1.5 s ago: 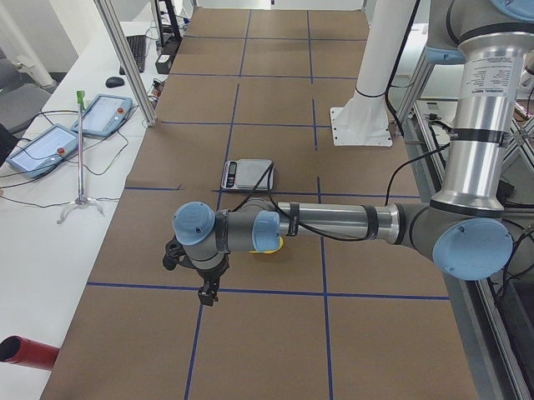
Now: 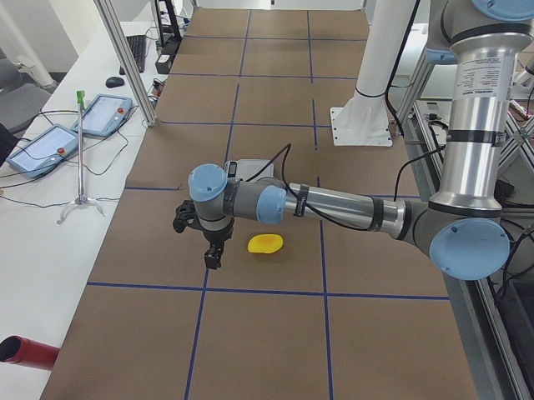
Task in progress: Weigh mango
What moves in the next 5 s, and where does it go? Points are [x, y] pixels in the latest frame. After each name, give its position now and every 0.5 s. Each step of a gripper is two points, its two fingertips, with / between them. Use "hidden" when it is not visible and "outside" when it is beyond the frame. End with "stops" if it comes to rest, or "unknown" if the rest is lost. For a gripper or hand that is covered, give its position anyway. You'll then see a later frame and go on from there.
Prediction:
yellow mango: [265, 243] [265, 243] [265, 243] [265, 243] [266, 240] [266, 229] [264, 210] [254, 179] [250, 165] stops
black robot gripper: [212, 268]/[217, 256] [228, 261]/[232, 249] [244, 255]/[247, 243] [257, 251]/[259, 240] [262, 252]/[263, 240] [264, 240]/[266, 228] [263, 220]/[264, 209] [255, 188]/[255, 178] [252, 173]/[251, 164] stops

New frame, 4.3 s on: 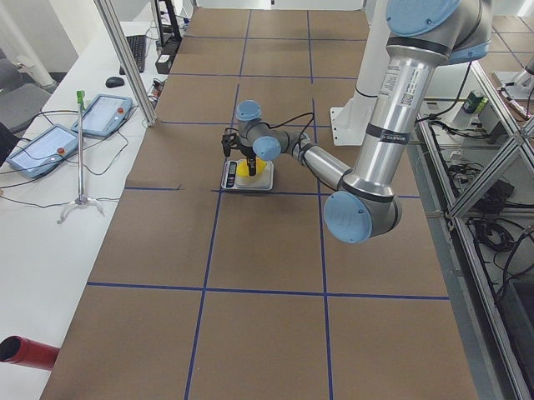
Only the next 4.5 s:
black robot gripper: [252, 176]/[251, 166] [251, 176]/[251, 166] [248, 174]/[248, 163] [244, 169]/[244, 159] [229, 185]/[231, 175] [203, 220]/[209, 209] [204, 249]/[210, 237] [207, 278]/[213, 265] [210, 301]/[216, 287] [210, 300]/[216, 286]

